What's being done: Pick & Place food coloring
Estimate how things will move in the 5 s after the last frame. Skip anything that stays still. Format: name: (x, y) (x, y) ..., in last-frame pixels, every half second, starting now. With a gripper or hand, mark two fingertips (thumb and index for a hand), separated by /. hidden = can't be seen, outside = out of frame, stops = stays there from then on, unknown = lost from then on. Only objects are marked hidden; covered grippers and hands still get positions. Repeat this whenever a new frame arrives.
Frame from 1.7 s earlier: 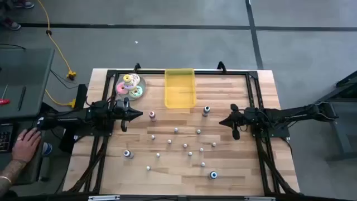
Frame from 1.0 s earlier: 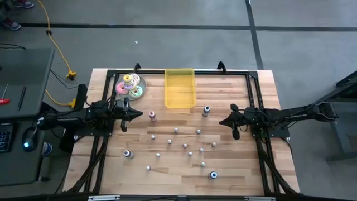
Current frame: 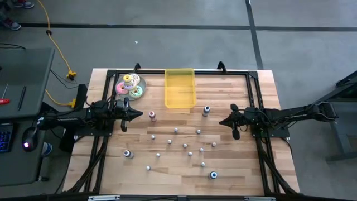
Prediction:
left gripper: (143, 113)/(143, 114) (143, 113)/(143, 114) (143, 113)/(143, 114) (143, 113)/(143, 114) (141, 109)/(141, 110) (137, 105)/(136, 109) (137, 102)/(135, 110) (135, 104)/(132, 115) (129, 113)/(124, 126) (126, 120)/(119, 134) (126, 129)/(117, 141)

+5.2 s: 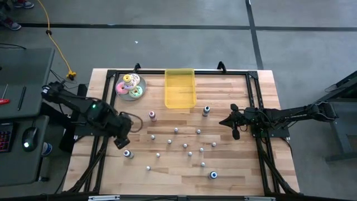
purple food coloring bottle: (128, 154) (128, 154) (128, 154) (128, 154) (128, 154) (128, 154) (128, 154) (129, 154) (131, 153) (140, 145) (156, 124)
left gripper: (126, 132)/(117, 144) (115, 150)/(102, 155) (114, 150)/(102, 157) (118, 149)/(110, 159) (128, 146)/(124, 158) (129, 150)/(127, 158) (129, 150)/(127, 157) (129, 150)/(127, 156) (130, 149)/(127, 155) (140, 142)/(137, 147) (156, 119)/(154, 125)

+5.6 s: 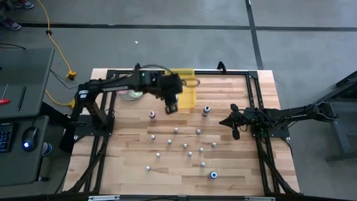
purple food coloring bottle: (175, 96) hidden hidden (171, 73) (170, 75) (171, 75) (171, 75) (171, 75) hidden (171, 75) (171, 75)
left gripper: (176, 91)/(175, 97) (172, 75)/(173, 81) (170, 69)/(173, 74) (169, 69)/(173, 74) (169, 70)/(172, 76) (170, 69)/(175, 75) (175, 63)/(181, 71) (186, 68)/(190, 77) (200, 91)/(199, 102) (206, 100)/(202, 111) (209, 101)/(204, 111)
hand on the right: outside outside (167, 200)/(170, 194) (167, 198)/(169, 187) (169, 193)/(171, 183) (171, 193)/(173, 184) (177, 198)/(178, 192) outside outside outside outside

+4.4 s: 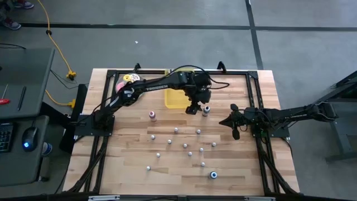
black food coloring bottle: (206, 111) (206, 111) (206, 111) (206, 111) (206, 111) (206, 111) (206, 109) (205, 106) (198, 103) (188, 99) (184, 88)
left gripper: (205, 100)/(202, 111) (208, 101)/(204, 111) (210, 102)/(206, 112) (210, 105)/(206, 113) (209, 106)/(206, 112) (208, 106)/(206, 112) (208, 104)/(206, 109) (207, 101)/(204, 106) (198, 98)/(197, 104) (187, 94)/(188, 100) (182, 83)/(184, 89)

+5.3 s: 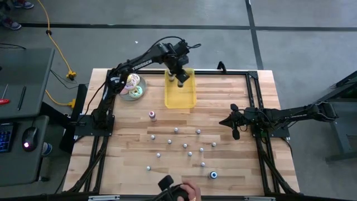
left gripper: (179, 77)/(182, 82) (179, 74)/(182, 79) (177, 72)/(180, 78) (177, 71)/(179, 76) (178, 71)/(179, 77) (178, 71)/(179, 77) (178, 70)/(179, 77) (178, 67)/(179, 76) (178, 60)/(180, 68) (184, 67)/(184, 78) (193, 102)/(188, 116)
hand on the left: outside outside (143, 192)/(152, 187) (141, 187)/(149, 183) (141, 186)/(148, 182) (141, 185)/(148, 181) (140, 185)/(148, 181) (139, 185)/(146, 182) (141, 188)/(149, 183) outside outside
hand on the right: (180, 197)/(181, 186) (180, 194)/(181, 183) (175, 186)/(176, 175) (171, 178)/(172, 167) (171, 175)/(171, 164) (170, 174)/(171, 164) (170, 174)/(170, 164) (169, 176)/(169, 165) (159, 181)/(161, 171) outside outside

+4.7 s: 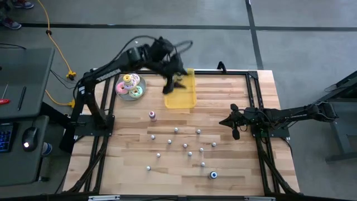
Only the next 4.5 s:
left gripper: (188, 74)/(186, 88) (196, 121)/(189, 134) (204, 146)/(197, 158) (211, 162)/(203, 173) (214, 167)/(206, 178) (218, 168)/(211, 178) (220, 169)/(213, 179) stops

